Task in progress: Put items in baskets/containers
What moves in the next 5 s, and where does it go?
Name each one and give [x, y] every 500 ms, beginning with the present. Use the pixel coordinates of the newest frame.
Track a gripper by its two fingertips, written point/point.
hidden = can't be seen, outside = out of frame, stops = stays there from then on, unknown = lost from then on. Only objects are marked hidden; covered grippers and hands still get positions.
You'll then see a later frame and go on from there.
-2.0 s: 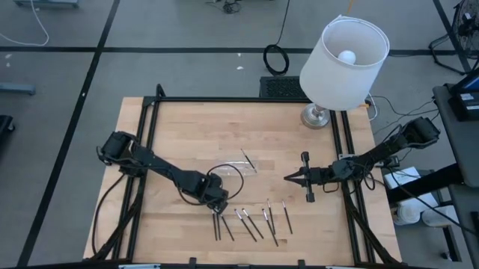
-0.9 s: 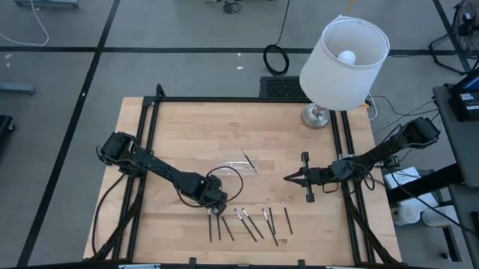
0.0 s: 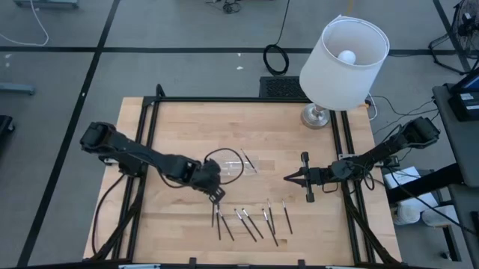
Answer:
thin black brush: [213, 210] [217, 176] [218, 153] [224, 153] hidden hidden hidden hidden [229, 171] stops
clear plastic holder: [237, 168] [237, 168] [237, 168] [237, 168] [237, 168] [237, 168] [239, 172] [240, 178] stops
robot's left gripper: [218, 184]/[218, 184] [219, 152]/[219, 152] [216, 128]/[216, 128] [225, 131]/[225, 131] [229, 144]/[229, 144] [230, 149]/[230, 149] [231, 153]/[232, 153] [228, 150]/[233, 156] [232, 192]/[232, 193] [230, 200]/[230, 201] [225, 188]/[225, 188]

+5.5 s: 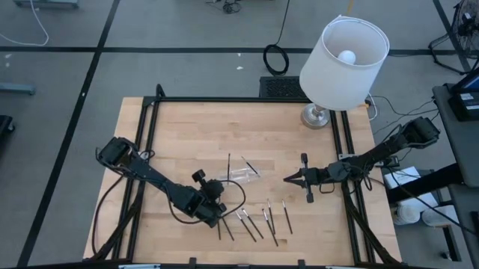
robot's left gripper: [222, 184]/[222, 184] [219, 180]/[220, 181] [220, 185]/[220, 185] [220, 179]/[221, 179] [222, 181]/[222, 182] [236, 190]/[236, 190] [245, 204]/[245, 204] [206, 185]/[206, 186] [208, 180]/[208, 180] [204, 167]/[205, 169] [204, 171]/[204, 173]
robot's right gripper: [283, 179]/[283, 179] [283, 179]/[283, 179] [283, 179]/[283, 179] [283, 179]/[283, 179] [283, 179]/[283, 179] [283, 179]/[283, 179] [282, 174]/[282, 174] [282, 170]/[282, 170] [282, 170]/[282, 170] [283, 165]/[283, 165] [272, 167]/[272, 167]

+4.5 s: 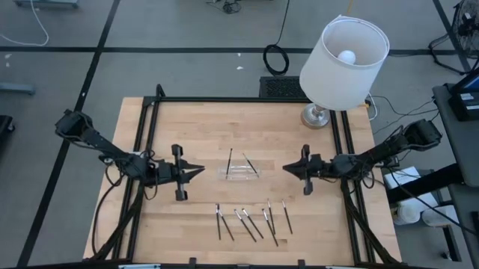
robot's right gripper: [283, 165]/[283, 165] [272, 167]/[272, 167] [270, 177]/[270, 177] [267, 177]/[267, 177] [266, 182]/[266, 182] [266, 185]/[266, 185] [267, 172]/[267, 172] [275, 178]/[275, 178] [281, 192]/[281, 192] [279, 195]/[279, 195] [279, 199]/[280, 195]

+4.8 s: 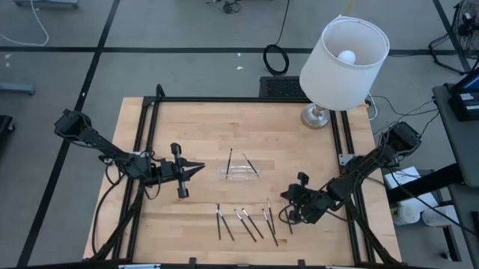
robot's right gripper: [279, 196]/[280, 195] [286, 212]/[287, 205] [286, 220]/[289, 214] [284, 213]/[288, 208] [289, 205]/[290, 201] [287, 201]/[287, 201] [287, 202]/[287, 200] [284, 204]/[284, 200] [289, 202]/[290, 196] [303, 167]/[305, 164] [311, 163]/[311, 163]

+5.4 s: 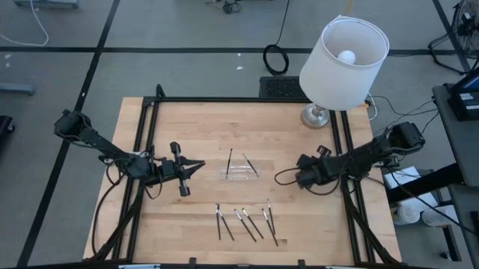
robot's right gripper: [309, 166]/[309, 166] [305, 170]/[305, 170] [300, 176]/[300, 176] [298, 179]/[298, 179] [297, 177]/[297, 177] [296, 171]/[296, 171] [296, 181]/[296, 179] [299, 182]/[299, 173] [305, 183]/[304, 175] [306, 183]/[306, 176] [308, 182]/[309, 179]

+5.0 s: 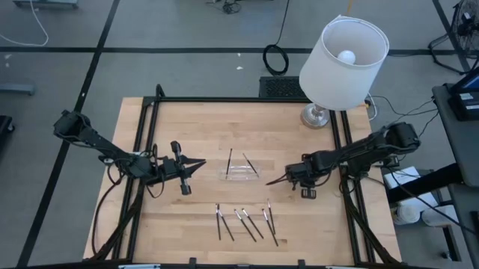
thin black brush: [295, 182] [293, 183] [294, 182] [280, 176] [263, 169] [252, 165] stops
robot's right gripper: [308, 182]/[309, 179] [307, 181]/[307, 181] [300, 180]/[300, 180] [296, 182]/[296, 182] [265, 171]/[265, 170] [249, 161]/[249, 161] [244, 160]/[244, 160] [245, 162]/[245, 162] [245, 163]/[245, 162] [245, 164]/[246, 161] [261, 176]/[261, 173]

